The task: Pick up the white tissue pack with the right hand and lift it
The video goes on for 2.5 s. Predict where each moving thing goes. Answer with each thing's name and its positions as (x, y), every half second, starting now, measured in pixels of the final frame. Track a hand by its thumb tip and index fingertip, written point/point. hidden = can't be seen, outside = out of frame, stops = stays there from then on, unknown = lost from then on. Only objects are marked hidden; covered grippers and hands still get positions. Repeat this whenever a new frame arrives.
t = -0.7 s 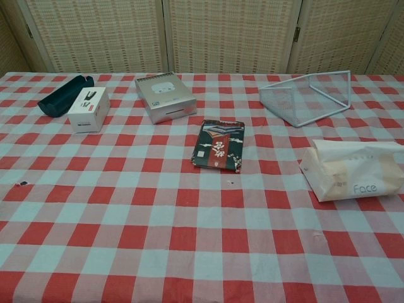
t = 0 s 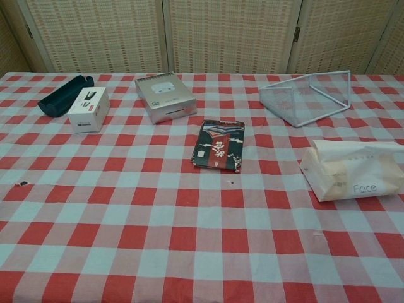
white tissue pack: (354, 172) (354, 172) (354, 172) (354, 172) (354, 171) (339, 142)
black robot right hand: outside (403, 170)/(394, 146) (389, 160)/(380, 145) (381, 151)/(375, 144) (377, 130)/(370, 130) (389, 44)/(382, 46)

